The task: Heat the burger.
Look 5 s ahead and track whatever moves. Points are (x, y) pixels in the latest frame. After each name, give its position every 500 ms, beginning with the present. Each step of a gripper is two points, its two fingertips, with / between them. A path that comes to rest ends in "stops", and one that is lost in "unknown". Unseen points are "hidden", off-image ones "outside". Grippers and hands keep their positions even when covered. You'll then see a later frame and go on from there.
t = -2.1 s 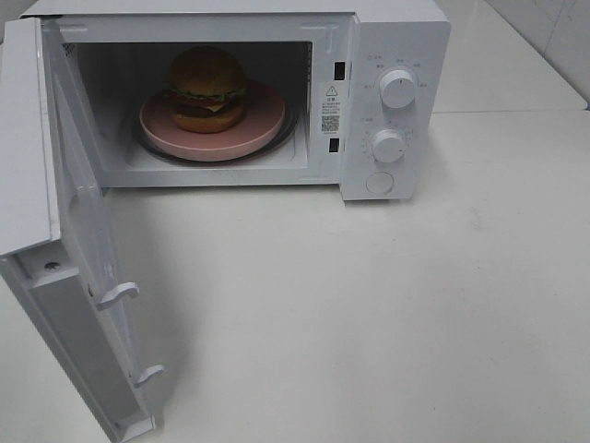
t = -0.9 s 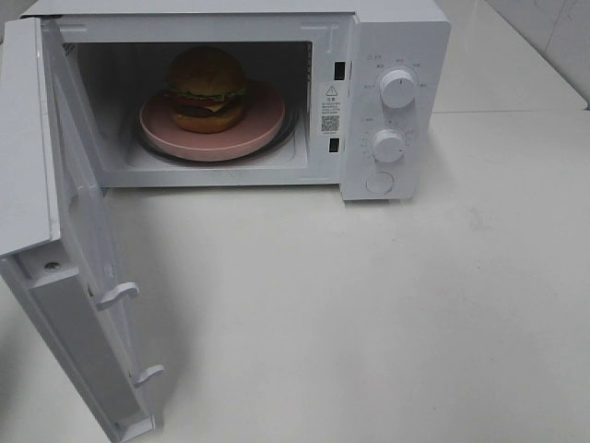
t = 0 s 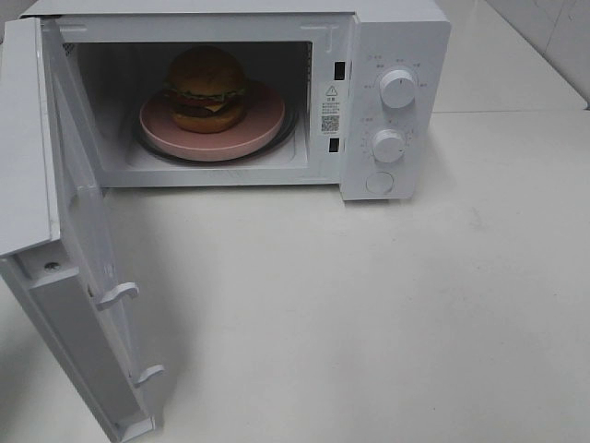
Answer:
white microwave door: (70, 224) (87, 216) (151, 179) (186, 147) (194, 120) (195, 115) stops
left gripper: outside outside (108, 150)/(112, 158) (176, 124)/(181, 130) (246, 92)/(254, 96) (290, 84)/(299, 88) (325, 72)/(334, 76) (332, 77)/(342, 81) (300, 103)/(311, 107) (242, 137)/(253, 141) (164, 159)/(176, 163)

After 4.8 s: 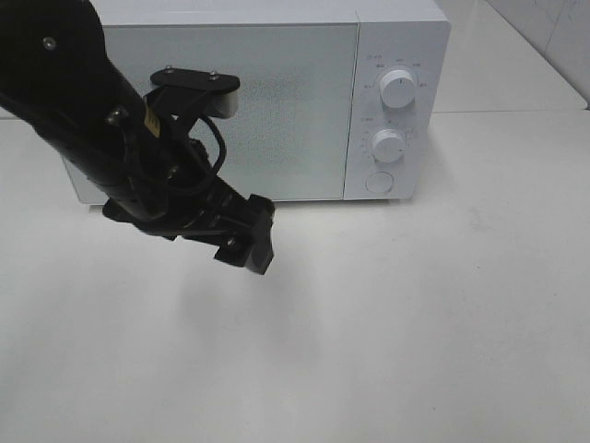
left gripper: (192, 154)/(203, 158) (122, 166)/(136, 170) (0, 133)/(9, 133) outside outside outside outside outside outside outside outside

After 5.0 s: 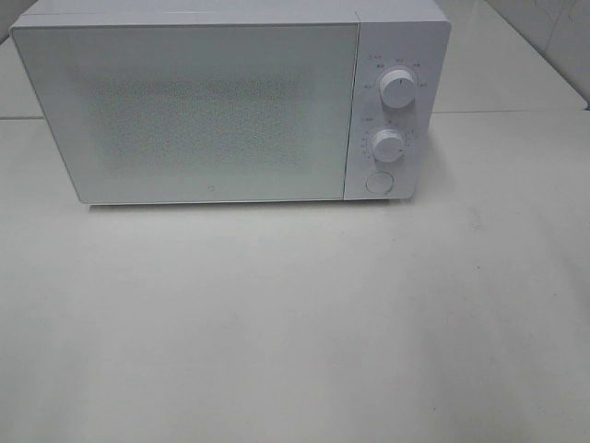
right gripper: outside (584, 83)/(588, 83) (510, 120)/(588, 118) (434, 161)/(525, 159) (394, 186)/(487, 183) (379, 172)/(465, 169) (368, 150)/(444, 148) (354, 146)/(426, 144) (352, 148)/(421, 146) (359, 148)/(417, 146) (372, 145)/(405, 145)

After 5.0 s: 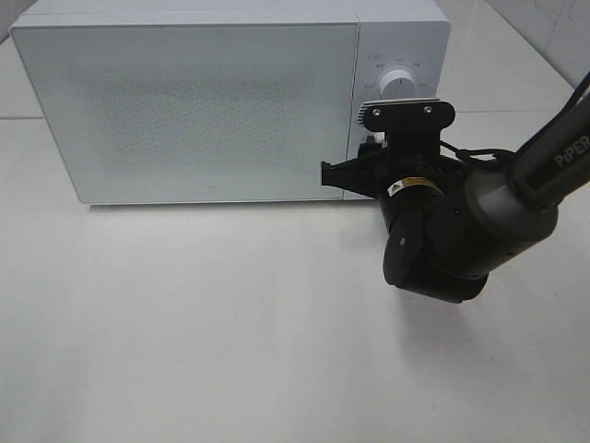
right gripper: (372, 145)/(405, 145) (372, 145)/(405, 145) (376, 135)/(401, 156) (385, 131)/(392, 161) (391, 130)/(386, 162) (392, 130)/(384, 162) (392, 130)/(385, 162) (392, 130)/(387, 164) (397, 130)/(393, 166) (398, 140)/(412, 170) (379, 202)/(410, 199)

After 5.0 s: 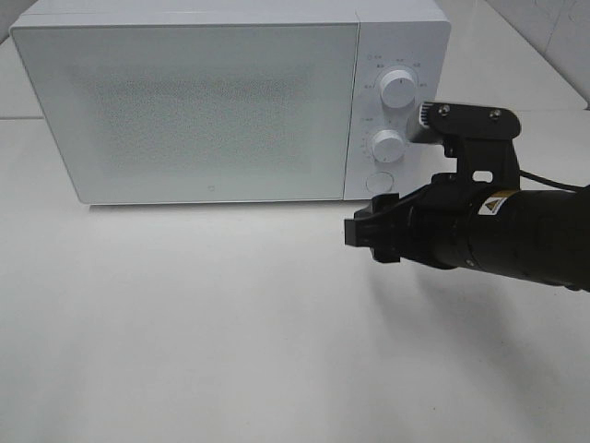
right gripper: (379, 202)/(410, 199) (397, 257)/(428, 244) (470, 275)/(505, 247) outside outside outside outside outside outside outside (516, 127)/(544, 114)

